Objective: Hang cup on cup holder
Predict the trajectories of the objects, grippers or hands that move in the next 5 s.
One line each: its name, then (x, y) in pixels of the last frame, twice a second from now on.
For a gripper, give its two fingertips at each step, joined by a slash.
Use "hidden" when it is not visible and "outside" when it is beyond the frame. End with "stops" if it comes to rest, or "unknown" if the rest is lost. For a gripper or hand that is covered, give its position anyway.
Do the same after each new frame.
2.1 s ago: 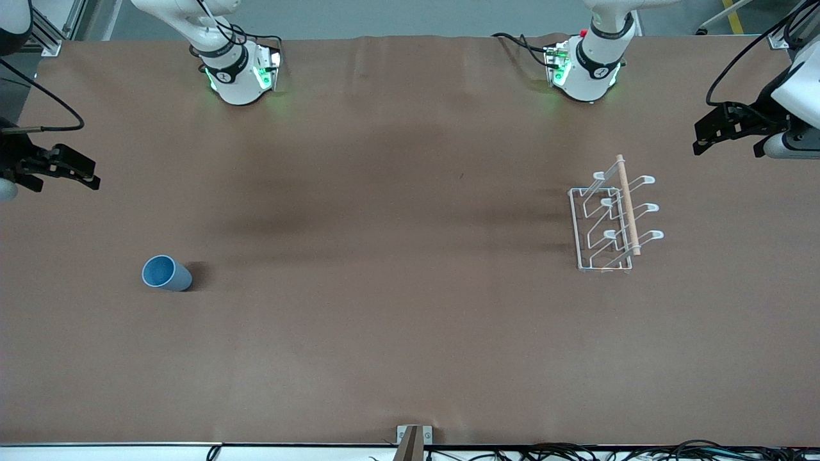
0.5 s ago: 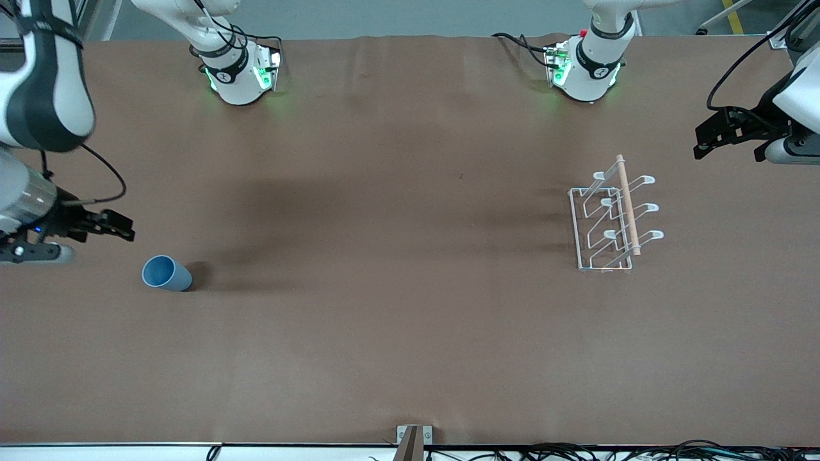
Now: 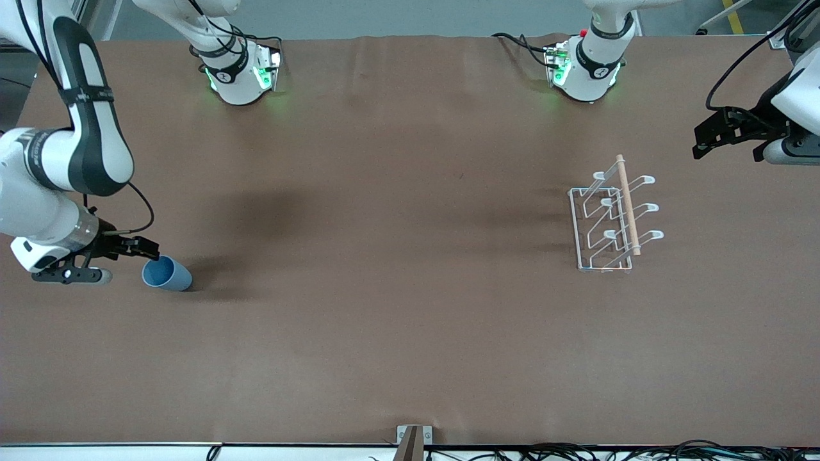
blue cup: (167, 273) (167, 273) (168, 273) (170, 271) (184, 258) (257, 236) (317, 220) (350, 202) (373, 192) stops
robot's left gripper: (697, 155)/(753, 157) (697, 155)/(753, 157) (697, 155)/(753, 157) (697, 155)/(753, 157) (697, 155)/(753, 157) (697, 155)/(753, 157) (626, 157)/(680, 168) (501, 134)/(544, 160) (426, 128)/(459, 162) (390, 143)/(418, 178) (382, 166)/(406, 200)
robot's right gripper: (117, 256)/(155, 257) (123, 271)/(156, 271) (136, 275)/(162, 275) (152, 272)/(154, 272) (160, 260)/(162, 260) (238, 237)/(239, 237) (303, 223)/(304, 223) (336, 206)/(337, 206) (363, 195)/(363, 194) stops

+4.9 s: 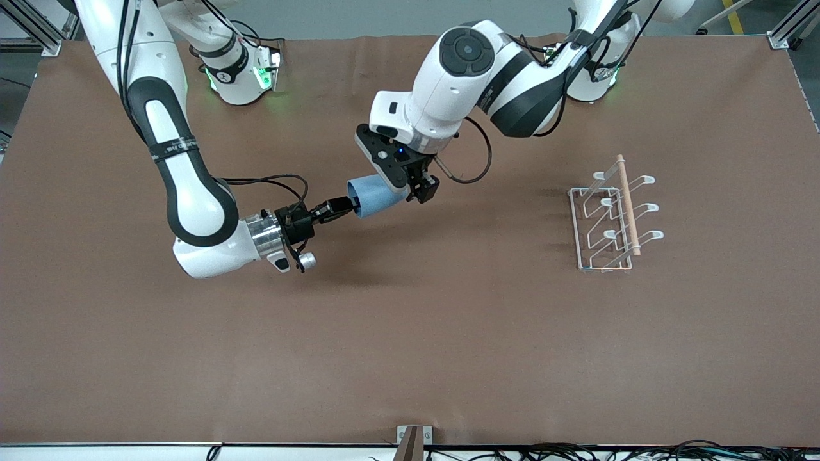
blue cup: (377, 193) (376, 193) (414, 206) (452, 219) (490, 232) (542, 229) (593, 226) (644, 223) (632, 228) hidden (598, 241)
robot's left gripper: (383, 163)/(408, 198) (374, 170)/(398, 204) (375, 177)/(392, 203) (382, 182)/(398, 206) (498, 211)/(520, 235) (598, 213)/(619, 238) (642, 211)/(658, 236) (649, 210)/(661, 238) (640, 215)/(649, 242) (630, 215)/(641, 247) (626, 221)/(647, 257)
robot's right gripper: (368, 197)/(368, 196) (367, 193)/(367, 192) (367, 193)/(367, 192) (368, 194)/(369, 193) (356, 201)/(361, 194) (286, 231)/(304, 221) (193, 246)/(223, 234) (111, 243)/(151, 231) (53, 223)/(104, 210) (45, 205)/(97, 194) (21, 201)/(74, 193)

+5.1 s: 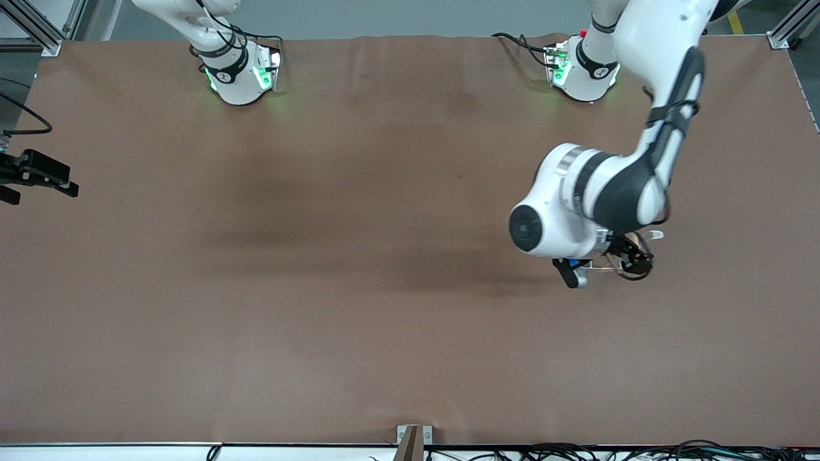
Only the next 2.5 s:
robot's left gripper: (625, 222)/(650, 257) (631, 219)/(681, 239) (653, 200)/(712, 206) (707, 168)/(770, 169) (696, 133)/(755, 133) (688, 127)/(746, 127)
robot's right gripper: (21, 199)/(75, 192) (34, 177)/(89, 176) stops

